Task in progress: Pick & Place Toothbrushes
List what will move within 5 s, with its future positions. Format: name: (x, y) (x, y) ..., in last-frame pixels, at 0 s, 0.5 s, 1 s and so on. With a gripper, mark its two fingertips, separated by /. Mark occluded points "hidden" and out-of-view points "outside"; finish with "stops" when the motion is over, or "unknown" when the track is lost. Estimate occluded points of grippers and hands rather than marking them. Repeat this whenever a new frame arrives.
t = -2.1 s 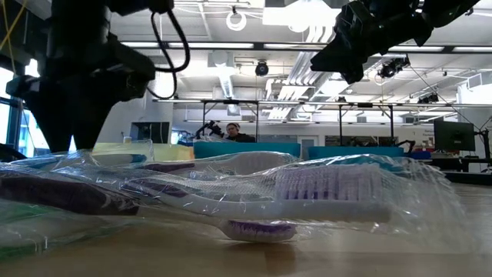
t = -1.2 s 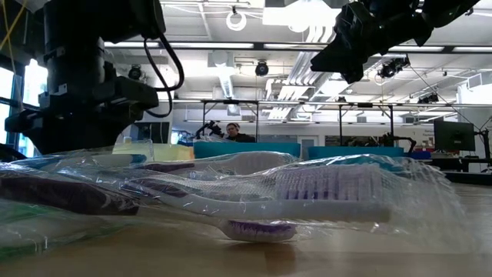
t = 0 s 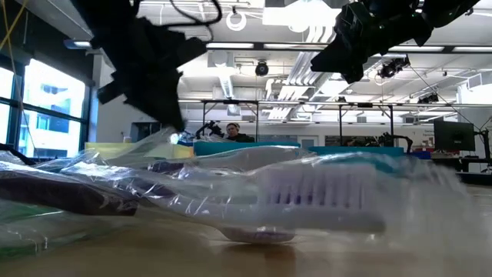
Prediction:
wrapped grey-green toothbrush: (131, 155) (184, 96) (204, 69) (209, 76) (223, 105) (231, 132) (233, 144) (234, 149) (234, 149) hidden hidden
robot's left gripper: (178, 132)/(179, 132) (229, 76)/(229, 76) (242, 28)/(242, 28) (240, 54)/(240, 53) (252, 85)/(252, 85) (259, 117)/(259, 117) (260, 136)/(260, 136) (259, 136)/(260, 136) (259, 137)/(260, 136) (259, 134)/(260, 135) (264, 125)/(266, 123)
robot's right gripper: (312, 63)/(312, 68) (312, 63)/(312, 68) (312, 63)/(312, 68) (313, 64)/(313, 69) (313, 71)/(314, 76) (316, 77)/(317, 81) (319, 83)/(321, 87) stops

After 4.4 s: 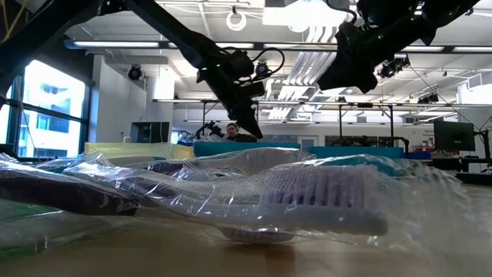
robot's left gripper: (259, 136)/(260, 136) (262, 127)/(263, 125) (272, 95)/(272, 93) (278, 54)/(277, 52) (264, 27)/(263, 25) (211, 12)/(207, 10) (183, 17)/(177, 15) (183, 19)/(178, 17) (183, 21)/(178, 14) (182, 22)/(179, 12) (160, 22)/(153, 9)
robot's right gripper: (319, 83)/(321, 87) (319, 83)/(321, 87) (321, 86)/(323, 90) (321, 84)/(322, 88) (321, 81)/(322, 86) (317, 77)/(318, 81) (312, 68)/(313, 72) (312, 67)/(313, 72) (306, 52)/(307, 57) (304, 46)/(305, 51) (303, 42)/(304, 48)

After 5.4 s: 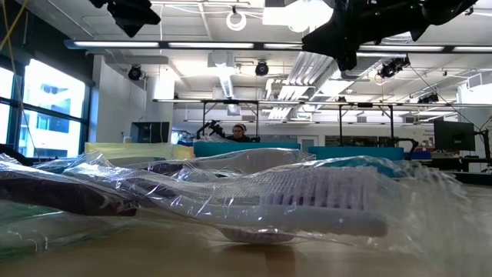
wrapped blue and white toothbrush: (88, 165) (88, 165) (88, 165) (88, 165) (88, 165) (86, 166) (76, 168) (73, 168) (90, 159) (136, 116) (182, 60)
wrapped white toothbrush with dark grip: (227, 163) (227, 163) (227, 163) (227, 163) (227, 163) (225, 162) (220, 163) (219, 163) stops
robot's left gripper: (158, 23)/(150, 10) (171, 33)/(163, 19) (160, 53)/(147, 39) (144, 80)/(129, 67) (138, 119)/(121, 111) (136, 159)/(116, 152) (124, 173)/(105, 169) (124, 173)/(108, 170) (139, 152)/(138, 151) (190, 86)/(190, 86) (226, 16)/(226, 16)

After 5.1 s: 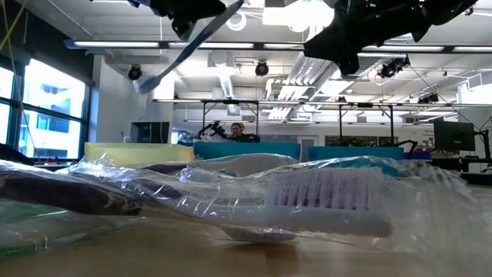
wrapped blue and white toothbrush: (191, 48) (198, 56) (187, 80) (156, 111) hidden hidden hidden hidden hidden hidden hidden
robot's left gripper: (224, 10)/(224, 10) (222, 27)/(222, 27) (208, 59)/(208, 59) (177, 98)/(177, 98) (173, 133)/(173, 133) (167, 152)/(167, 152) (167, 153)/(168, 154) (165, 153)/(171, 154) (165, 153)/(171, 154) (170, 150)/(175, 151) (177, 93)/(181, 94)

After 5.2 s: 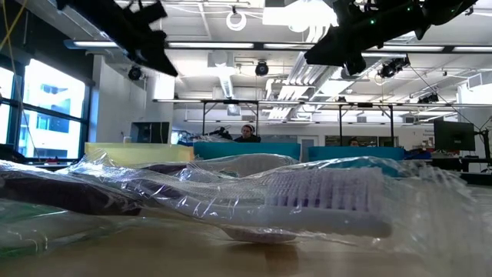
wrapped white toothbrush with dark grip: (217, 166) (217, 166) (217, 166) (217, 166) (217, 166) (217, 166) (217, 166) (217, 166) (217, 166) (217, 169) (199, 160)
wrapped toothbrush with lilac bristles: (245, 205) (245, 205) (245, 205) (245, 205) (245, 205) (245, 205) (245, 205) (245, 205) (246, 205) (255, 209) (274, 223)
robot's left gripper: (174, 75)/(177, 76) (173, 41)/(175, 41) (153, 8)/(152, 8) outside outside outside outside outside outside stops
robot's right gripper: (305, 56)/(307, 61) (303, 51)/(305, 55) (298, 10)/(298, 16) outside (228, 28)/(229, 29) (213, 72)/(213, 73) (193, 110)/(203, 125) (185, 148)/(198, 165) (172, 157)/(188, 176) (170, 180)/(181, 192) (167, 179)/(168, 181)

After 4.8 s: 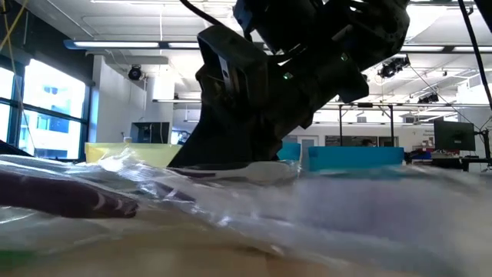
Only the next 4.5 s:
wrapped white toothbrush with dark grip: (218, 173) (172, 141) hidden hidden (261, 2) (255, 5) (248, 9) (245, 11) (247, 14) (227, 34)
wrapped toothbrush with lilac bristles: (268, 215) (283, 235) stops
wrapped toothbrush with dark purple handle: (131, 209) (140, 216) stops
robot's left gripper: outside outside outside outside outside (219, 4)/outside outside outside outside (224, 1)/(224, 0)
robot's right gripper: (167, 181)/(172, 186) (165, 133)/(166, 135) (203, 23)/(203, 24) outside outside outside/(243, 0) (243, 3)/(244, 4) (243, 3)/(243, 3) (243, 1)/(244, 4) outside/(253, 8)

